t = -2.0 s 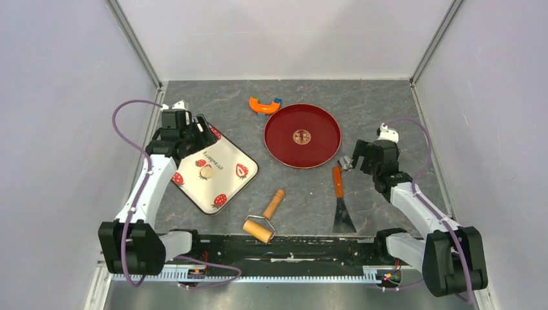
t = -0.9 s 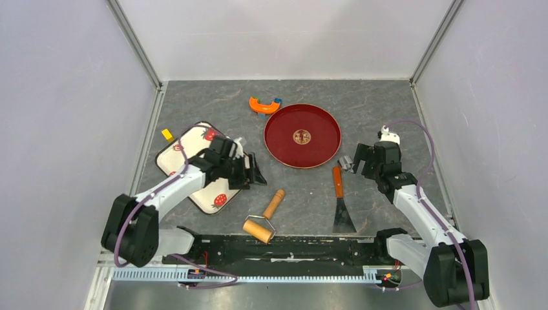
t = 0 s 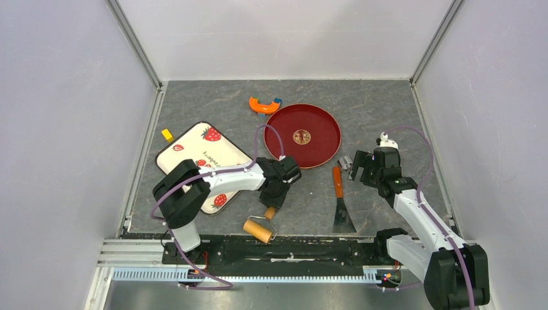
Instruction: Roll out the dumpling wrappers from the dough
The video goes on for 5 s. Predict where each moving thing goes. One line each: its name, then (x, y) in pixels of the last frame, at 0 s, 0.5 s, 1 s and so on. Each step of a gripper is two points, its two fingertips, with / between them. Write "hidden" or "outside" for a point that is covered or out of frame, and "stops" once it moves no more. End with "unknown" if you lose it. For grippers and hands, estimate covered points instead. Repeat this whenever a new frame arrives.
wooden dough roller: (264, 218) (269, 199) (240, 169) (230, 165) (249, 175) (268, 178) (268, 177) (266, 178) (267, 180) (269, 177) (270, 175)
robot's left gripper: (271, 207)/(277, 210) (276, 184)/(280, 186) (236, 158)/(240, 156) (221, 151)/(224, 149) (255, 164)/(258, 164) (280, 168)/(284, 169) (279, 168)/(282, 171) (278, 171)/(282, 175) (274, 167)/(282, 177) (265, 170)/(276, 183) (275, 172)/(278, 176)
robot's right gripper: (350, 172)/(374, 178) (345, 170)/(367, 176) (309, 160)/(329, 161) (269, 157)/(286, 154) (285, 142)/(300, 141) (291, 144)/(299, 142) (285, 152)/(289, 152) (281, 167)/(283, 167) (281, 169)/(283, 169) (283, 165)/(285, 165) (283, 161)/(284, 160)

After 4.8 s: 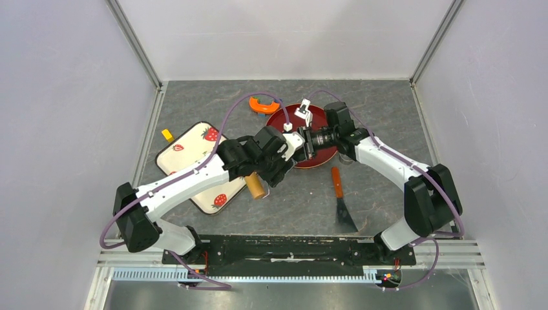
wooden dough roller: (271, 175) (269, 176) (268, 176) (266, 178) (265, 181) (263, 185) (271, 187) (296, 175) (309, 165) (316, 156) (323, 149)
white strawberry tray: (206, 167) (206, 167) (206, 167) (206, 167) (206, 167) (206, 167) (206, 167) (206, 167) (206, 167) (208, 169) (223, 186)
pale dough piece: hidden hidden hidden hidden hidden hidden hidden (206, 172) hidden (209, 176) (225, 192)
robot's left gripper: (271, 167)/(282, 179) (273, 172)/(278, 177) (271, 171)/(274, 177) (272, 176)/(275, 182) (269, 178)/(272, 184) (264, 178)/(268, 186) (265, 169)/(279, 184) (248, 172)/(264, 173) (232, 193)/(249, 193) (232, 194)/(248, 194) (262, 200)/(269, 199)
robot's right gripper: (283, 162)/(285, 162) (283, 162)/(285, 162) (284, 165)/(286, 165) (278, 170)/(279, 171) (275, 173)/(276, 174) (272, 176)/(273, 176) (275, 182)/(277, 182) (306, 167)/(310, 167) (313, 161)/(318, 161) (319, 152)/(324, 152) (329, 144)/(334, 144)

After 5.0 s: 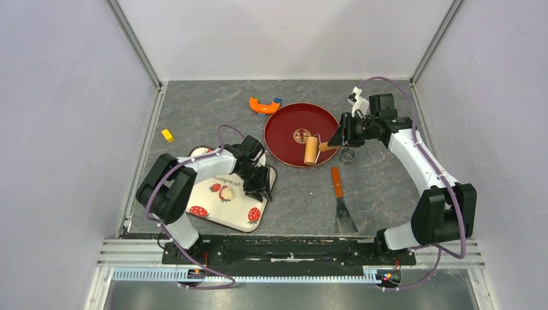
wooden dough roller: (324, 149) (332, 147) (341, 149) (343, 149) (341, 150) (339, 154) (338, 160) (337, 162) (337, 161) (333, 159) (328, 158)
white strawberry tray: (225, 188) (245, 194) (261, 194) (270, 195) (269, 195) (269, 195) (272, 197) (283, 191) (290, 188) (293, 187) (295, 186)
pale dough piece: (227, 194) (247, 198) (261, 197) (277, 200) (277, 200) (278, 200) (281, 201) (291, 194) (298, 191) (301, 190) (303, 189)
round red plate: (302, 136) (302, 136) (303, 135) (304, 133) (304, 133) (304, 133) (304, 133) (305, 125) (306, 122) stops
robot's left gripper: (264, 201)/(271, 200) (287, 195)/(293, 193) (308, 186)/(312, 185) (324, 173)/(328, 169) (279, 140)/(281, 133) (230, 157)/(240, 153) (226, 187)/(233, 185) (237, 190)/(237, 190) (243, 190)/(243, 190) (247, 187)/(250, 185) (240, 177)/(248, 175)
robot's right gripper: (329, 143)/(334, 144) (336, 142)/(341, 143) (344, 144)/(350, 145) (346, 145)/(352, 145) (344, 144)/(349, 145) (342, 151)/(348, 152) (341, 157)/(347, 158) (341, 157)/(347, 158) (342, 156)/(347, 156) (336, 151)/(342, 151) (332, 151)/(337, 151)

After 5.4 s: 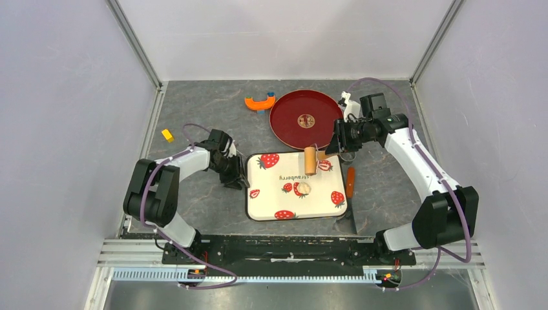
wooden dough roller: (323, 158) (322, 160) (321, 164) (319, 169) (318, 171) (318, 172) (318, 174) (317, 176) (316, 177) (313, 177) (311, 176)
robot's left gripper: (243, 188)/(249, 185) (250, 188)/(251, 188) (252, 188)/(253, 188) stops
robot's right gripper: (326, 152)/(332, 152) (321, 160)/(327, 159) (322, 154)/(328, 153) (318, 165)/(325, 162) (316, 167)/(322, 165) (315, 170)/(322, 168) (316, 173)/(322, 170) (316, 177)/(322, 175) (316, 182)/(322, 179) stops

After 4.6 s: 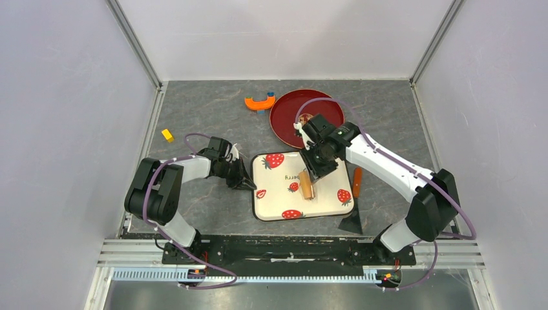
wooden dough roller: (313, 176) (311, 176) (310, 176) (309, 176) (309, 176) (309, 176) (309, 176) (309, 172) (305, 165) (309, 168) (312, 172)
robot's right gripper: (313, 181)/(320, 178) (313, 181)/(319, 178) (312, 181)/(318, 178) (311, 181)/(318, 177) (311, 182)/(317, 178) (311, 182)/(317, 178) (309, 178)/(315, 174) (309, 173)/(314, 169) (304, 164)/(310, 160) (311, 165)/(317, 161) (310, 173)/(316, 170)

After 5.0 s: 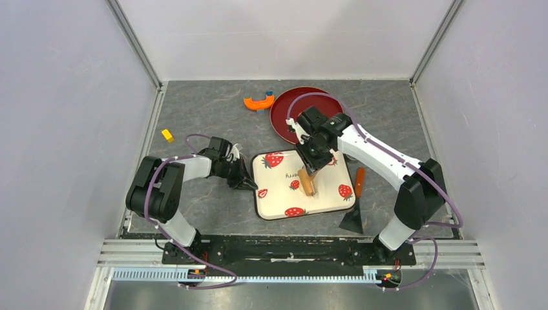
wooden dough roller: (312, 173) (313, 175) (314, 176) (313, 176) (311, 176) (309, 177) (300, 180) (291, 179) (294, 164) (303, 163) (303, 169)
pale dough piece: (308, 186) (308, 186) (308, 186) (308, 186) (307, 186) (307, 186) (306, 186) (305, 186) (301, 187) (295, 189) (295, 189)
robot's left gripper: (256, 188)/(256, 188) (256, 188)/(256, 188) (256, 188)/(256, 188) (256, 188)/(256, 188) (256, 188)/(256, 188) (256, 188)/(256, 188) (256, 188)/(256, 188) (256, 188)/(256, 188) (253, 186)/(253, 186) (245, 184)/(246, 184) (245, 184)/(245, 184)
robot's right gripper: (310, 173)/(316, 170) (312, 177)/(317, 174) (313, 180)/(318, 177) (312, 181)/(318, 178) (311, 182)/(317, 178) (309, 182)/(315, 179) (296, 183)/(301, 180) (292, 180)/(297, 177) (294, 160)/(299, 156) (304, 162)/(310, 159) (301, 170)/(307, 166)

